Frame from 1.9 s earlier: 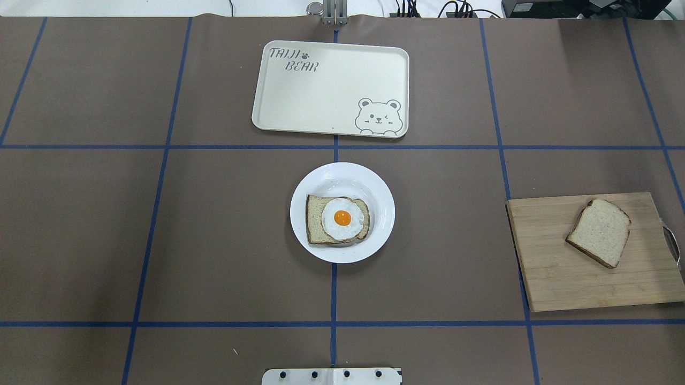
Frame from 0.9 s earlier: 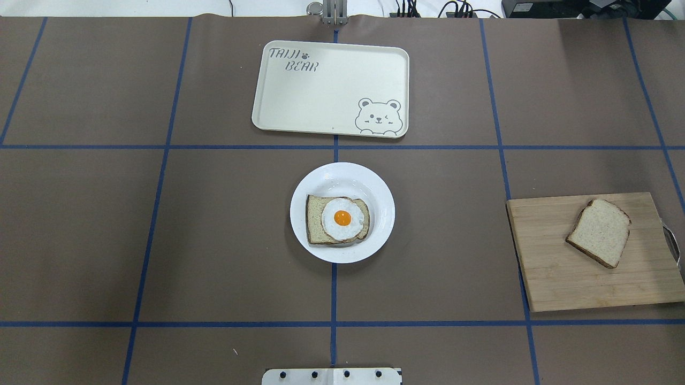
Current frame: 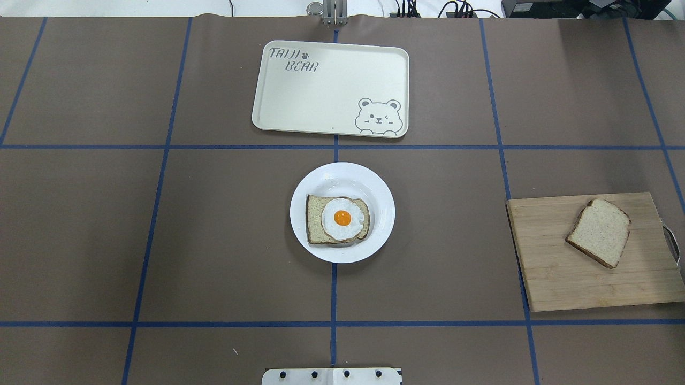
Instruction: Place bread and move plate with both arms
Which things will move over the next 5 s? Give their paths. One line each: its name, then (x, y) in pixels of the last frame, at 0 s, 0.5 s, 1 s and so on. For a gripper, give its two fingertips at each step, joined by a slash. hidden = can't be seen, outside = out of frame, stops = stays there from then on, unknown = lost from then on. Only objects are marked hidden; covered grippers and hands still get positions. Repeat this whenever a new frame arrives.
plain bread slice: (599, 232) (599, 232) (599, 232) (599, 232) (599, 232) (599, 232) (599, 232) (597, 234) (591, 234) (584, 224) (568, 198)
robot's right gripper: outside outside (667, 185)/outside (636, 211)/(671, 225) (616, 221)/(643, 232) (613, 226)/(635, 234) (611, 230)/(634, 237) (616, 235)/(622, 237) (614, 236)/(616, 236) (610, 219)/(611, 220) (596, 190)/(597, 190)

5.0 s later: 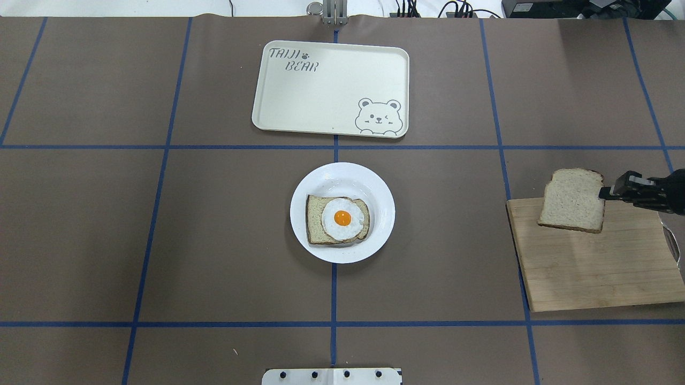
plain bread slice: (573, 200) (505, 172) (430, 159) (390, 178) (351, 197) (340, 208) (345, 209) stops
robot's left gripper: outside outside outside outside outside outside outside outside outside (34, 104)/(63, 102) (122, 136)/(150, 129)
robot's right gripper: (599, 193)/(600, 193) (545, 158)/(546, 159) (450, 162)/(450, 163) (385, 196)/(386, 197) (354, 213)/(354, 215) (353, 222)/(353, 224) (352, 216)/(367, 240) (367, 175)/(402, 207) (448, 117)/(495, 132) (573, 101)/(623, 99) outside

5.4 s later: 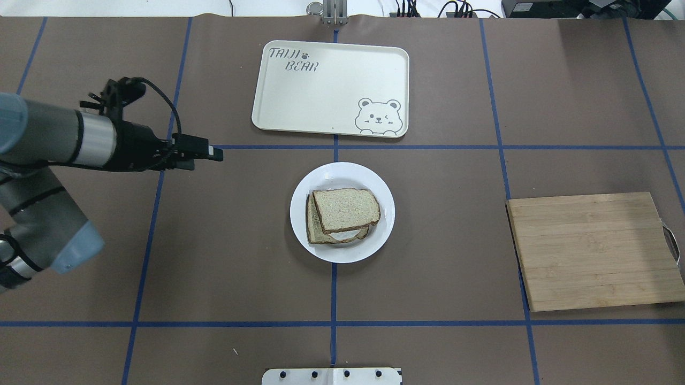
plain bread slice: (346, 210) (346, 210) (346, 210) (346, 210) (348, 211) (352, 212) (356, 210) (362, 189) (358, 148) (346, 97) (337, 75)
white round plate: (342, 213) (342, 213) (342, 213) (342, 213) (345, 213) (347, 214) (352, 213) (358, 194) (356, 153) (345, 102) (336, 80)
bread slice with fried egg: (337, 220) (337, 220) (337, 220) (337, 220) (339, 220) (342, 220) (346, 219) (352, 201) (350, 162) (341, 111) (332, 89)
robot's left gripper: (196, 166)/(223, 157) (255, 200)/(275, 194) (292, 227)/(306, 223) (297, 231)/(308, 227) (302, 229)/(307, 228) (307, 228)/(311, 226) (312, 225)/(313, 225) (318, 218)/(319, 217) (320, 175)/(321, 174) (319, 121)/(320, 119) (307, 98)/(308, 96)

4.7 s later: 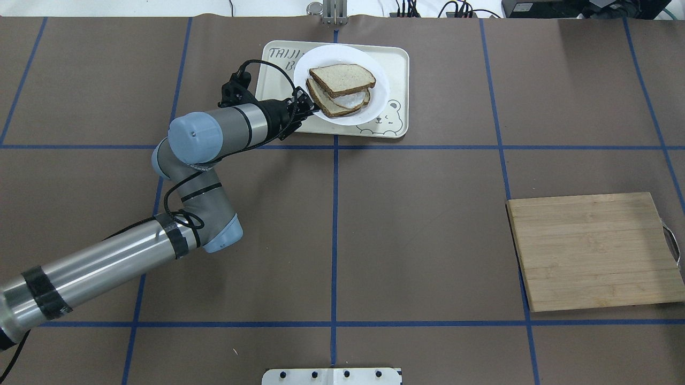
plain bread slice: (342, 79) (333, 73) (324, 68) stops
white round plate: (341, 84) (332, 78) (324, 72) stops
bread slice with fried egg: (337, 93) (329, 86) (321, 80) stops
robot's left gripper: (316, 108)/(317, 107) (304, 95)/(305, 94) (294, 101)/(306, 88) (272, 129)/(298, 108) (197, 122)/(231, 116) (48, 115)/(86, 127) outside outside outside outside outside

